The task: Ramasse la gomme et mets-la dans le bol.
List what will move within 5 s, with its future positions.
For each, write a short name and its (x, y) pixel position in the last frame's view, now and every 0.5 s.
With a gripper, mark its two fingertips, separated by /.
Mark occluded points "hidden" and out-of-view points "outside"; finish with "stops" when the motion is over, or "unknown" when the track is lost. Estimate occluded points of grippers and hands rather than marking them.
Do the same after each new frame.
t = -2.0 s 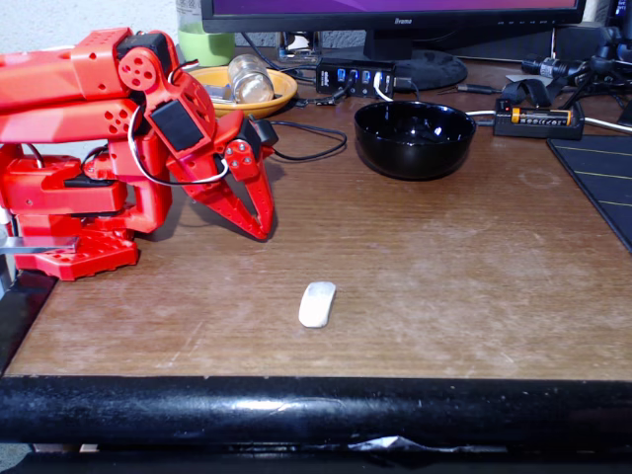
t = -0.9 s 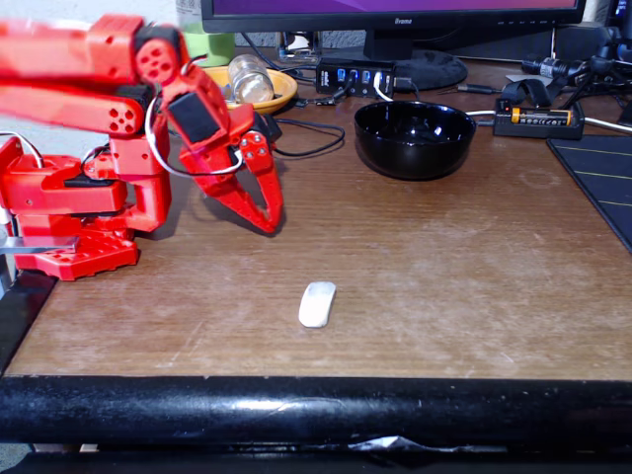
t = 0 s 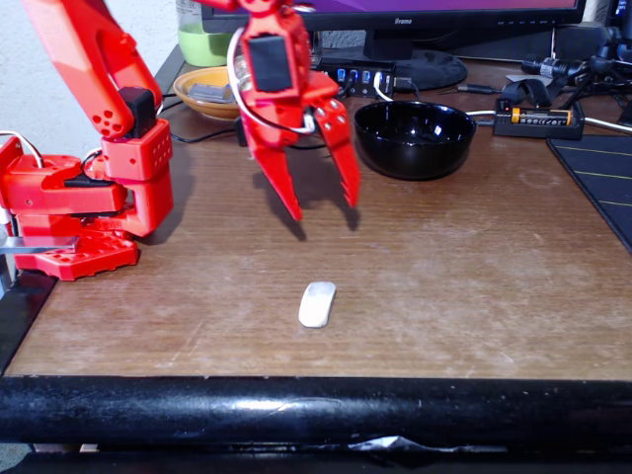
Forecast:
white eraser: (317, 304) (317, 304) (317, 304) (317, 304) (317, 304) (317, 304) (316, 304) (311, 304) (306, 303) (293, 192) (308, 126)
red robot gripper: (298, 218)/(354, 204) (299, 251)/(363, 242) (310, 273)/(376, 264) (319, 277)/(385, 268) (308, 286)/(374, 275) (298, 294)/(363, 283) (289, 301)/(352, 291) (290, 308)/(339, 299) (290, 314)/(326, 307) (279, 204)/(313, 191) (295, 138)/(323, 120)

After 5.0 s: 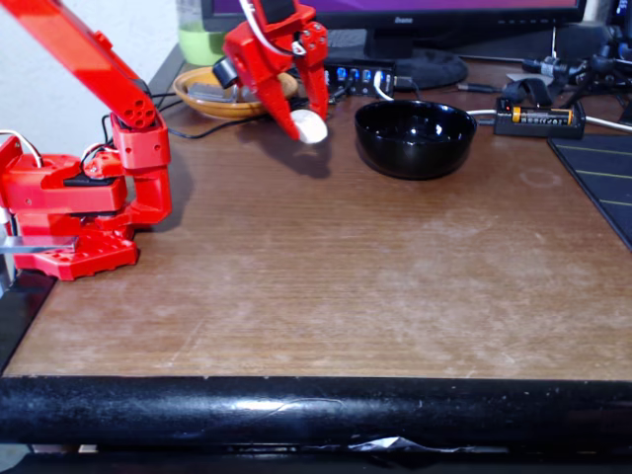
white eraser: (308, 126) (364, 85) (396, 81) (400, 89) hidden hidden hidden hidden hidden hidden hidden
red robot gripper: (295, 138)/(323, 120) (352, 97)/(377, 77) (385, 93)/(407, 73) (390, 99)/(412, 81) (405, 103)/(431, 85) (410, 82)/(419, 76) (388, 92)/(392, 89) (360, 112)/(365, 109) (336, 139)/(341, 136) (316, 172)/(321, 169) (294, 203)/(299, 199)

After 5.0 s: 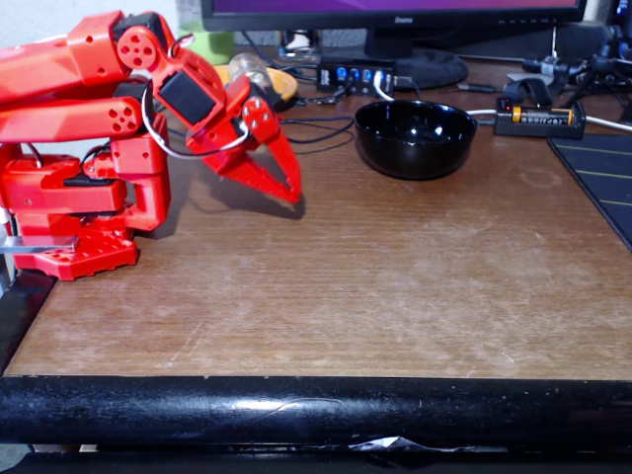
red robot gripper: (294, 203)/(299, 199) (268, 225)/(274, 222) (260, 222)/(265, 220) stops

